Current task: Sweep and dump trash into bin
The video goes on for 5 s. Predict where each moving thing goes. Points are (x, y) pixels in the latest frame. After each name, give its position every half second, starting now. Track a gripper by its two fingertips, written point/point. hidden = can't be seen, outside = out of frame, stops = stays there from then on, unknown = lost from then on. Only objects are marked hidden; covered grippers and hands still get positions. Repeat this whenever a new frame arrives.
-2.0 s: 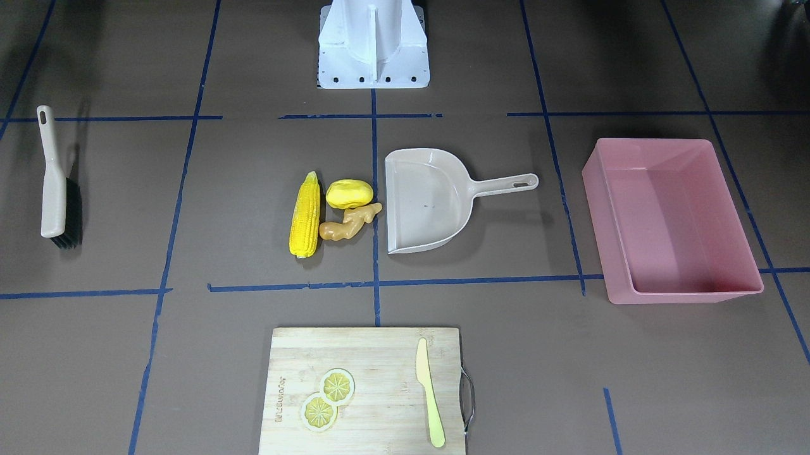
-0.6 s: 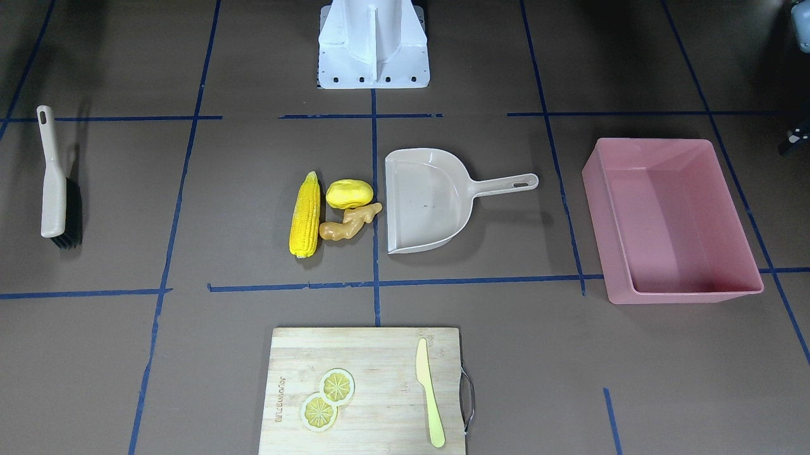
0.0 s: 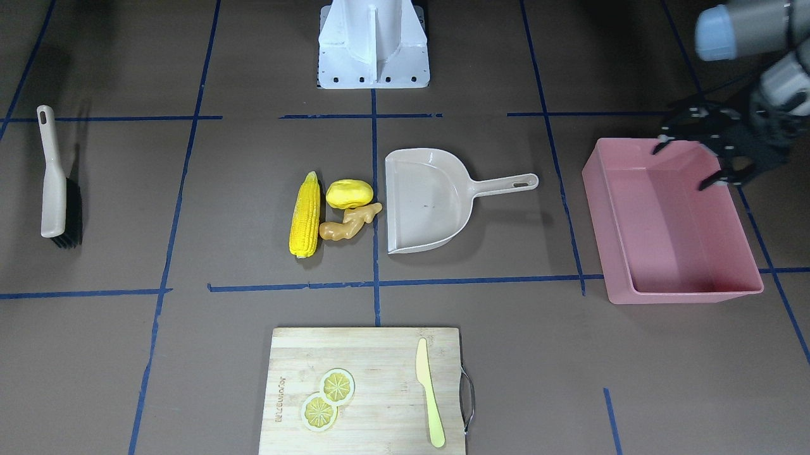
white brush with black bristles: (57, 187) (57, 187) (57, 187) (57, 187) (57, 187) (64, 184) (75, 183) (128, 190) (171, 194) (199, 194) (227, 194)
robot's left gripper: (700, 187)/(657, 154) (613, 190)/(578, 152) (583, 190)/(551, 151) (584, 193)/(551, 155) (583, 193)/(550, 154) (581, 196)/(548, 159) (543, 197)/(514, 159) (531, 206)/(511, 168) (513, 203)/(499, 167) (504, 204)/(492, 169) (498, 204)/(492, 186)
robot's right gripper: outside outside (39, 152)/outside (65, 155)/(16, 161) (79, 160)/(38, 165) (73, 159)/(57, 161) (85, 154)/(73, 157) (132, 164)/(120, 168) (180, 164)/(168, 169) (212, 159)/(200, 164) (233, 159)/(221, 163)

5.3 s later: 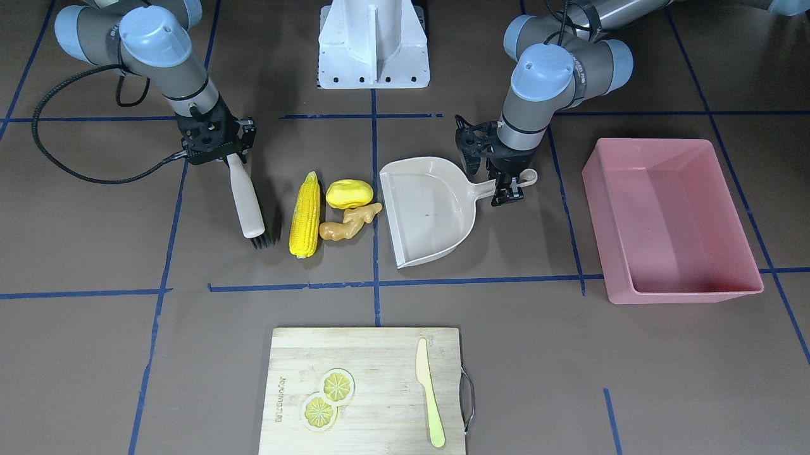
white brush with black bristles: (246, 193) (255, 192) (267, 190) (282, 188) (298, 185) (310, 183) (311, 181) (311, 179) (290, 180) (260, 182) (232, 185)
white dustpan: (439, 207) (435, 211) (429, 213) (422, 213) (415, 212) (407, 212) (399, 215) (391, 219) (390, 220) (393, 221) (413, 220)
yellow corn cob: (305, 216) (305, 216) (309, 217) (321, 218) (333, 220) (343, 222) (351, 223) (358, 224) (363, 225) (367, 225) (390, 224)
yellow oval potato: (349, 193) (349, 193) (351, 193) (357, 191) (364, 189) (370, 188) (375, 194) (381, 199) (383, 200) (383, 198) (401, 195)
tan ginger root: (351, 222) (350, 223) (353, 223) (364, 220) (375, 218) (385, 217) (391, 223) (397, 229) (403, 231) (410, 230) (434, 228)
robot's left gripper: (496, 205)/(492, 193) (494, 212)/(490, 201) (488, 212)/(484, 200) (481, 214)/(478, 202) (469, 208)/(466, 196) (461, 207)/(458, 196) (449, 212)/(445, 200) (446, 211)/(442, 200) (448, 211)/(442, 200) (447, 212)/(440, 201) (468, 204)/(459, 193)
robot's right gripper: (243, 164)/(231, 168) (255, 163)/(243, 167) (267, 157)/(256, 160) (284, 151)/(273, 154) (300, 153)/(289, 155) (317, 157)/(305, 159) (339, 150)/(327, 152) (332, 149)/(321, 152) (302, 149)/(290, 151) (296, 151)/(284, 153) (238, 156)/(225, 158)

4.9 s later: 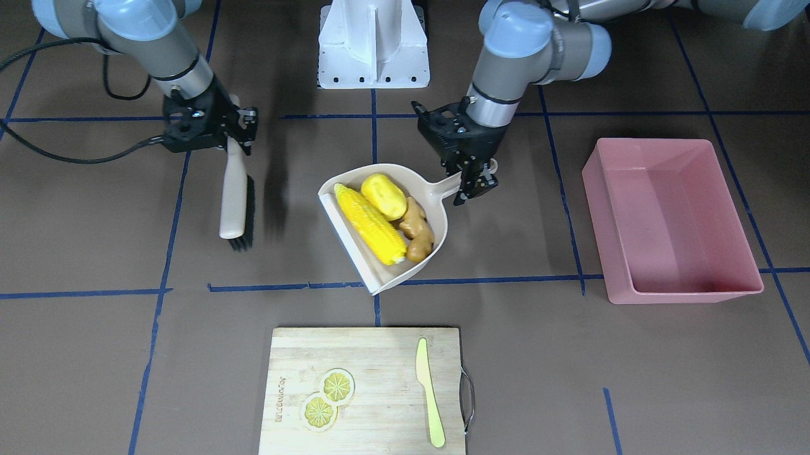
white brush with black bristles: (235, 183) (216, 191) (197, 198) (187, 203) (186, 204) (185, 206) (186, 206) (187, 205) (191, 205) (194, 205) (198, 205)
white dustpan: (395, 221) (502, 215) (610, 208) (685, 202) (723, 195) (762, 189) (770, 187) (763, 187) (661, 184) (557, 180) (468, 178)
yellow corn cob: (371, 225) (483, 218) (596, 212) (668, 209) (694, 210) (720, 211) (689, 228) (628, 255) stops
yellow oval potato: (383, 197) (486, 185) (588, 173) (660, 167) (698, 166) (736, 166) (712, 186) (656, 217) stops
tan ginger root: (415, 230) (525, 218) (635, 205) (711, 197) (747, 194) (784, 191) (756, 219) (695, 264) (690, 269) (686, 273) (683, 277)
robot's left gripper: (457, 206)/(448, 195) (545, 191)/(533, 180) (656, 165)/(640, 154) (754, 147)/(736, 137) (808, 142)/(789, 133) outside outside outside (785, 165)/(770, 152) (628, 176)/(620, 163) (524, 173)/(519, 161)
robot's right gripper: (248, 155)/(236, 157) (209, 162)/(195, 164) (201, 167)/(188, 168) (200, 171)/(186, 172) (198, 174)/(184, 175) (197, 175)/(183, 176) (199, 174)/(186, 175) (201, 174)/(188, 175) (204, 173)/(191, 174) stops

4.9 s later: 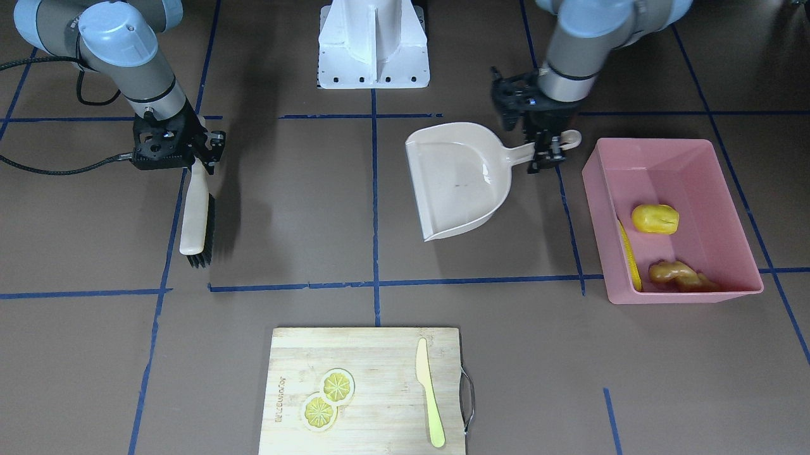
white brush with black bristles: (197, 205) (200, 204) (201, 203) (200, 203) (199, 203) (139, 197) (84, 195) (63, 196) stops
white dustpan: (471, 177) (457, 181) (448, 186) (451, 189) stops
robot's left gripper: (535, 173)/(531, 160) (505, 178)/(501, 166) (505, 184)/(501, 172) (510, 191)/(500, 161) (552, 188)/(532, 158) (678, 186)/(634, 159) (808, 187)/(743, 168) outside/(794, 164) outside/(790, 160) outside/(780, 154) outside/(793, 147)
robot's right gripper: (210, 175)/(197, 176) (211, 176)/(198, 177) (219, 175)/(206, 176) (234, 173)/(221, 174) (224, 176)/(211, 176) (157, 166)/(144, 166) (95, 162)/(81, 162) (80, 168)/(67, 167) (78, 170)/(65, 169) (85, 170)/(57, 168) (63, 163)/(18, 161)

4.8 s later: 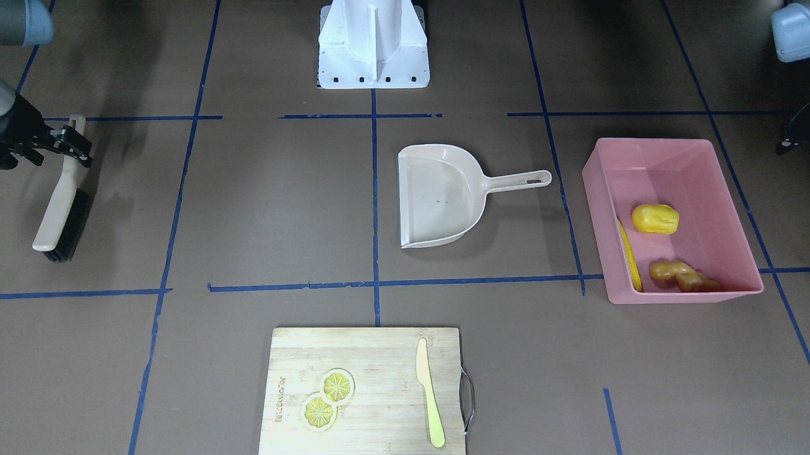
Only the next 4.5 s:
robot's left gripper: outside/(782, 150) outside outside outside outside outside outside outside outside outside
robot's right gripper: (85, 166)/(42, 164) (17, 159)/outside outside outside outside outside outside stops

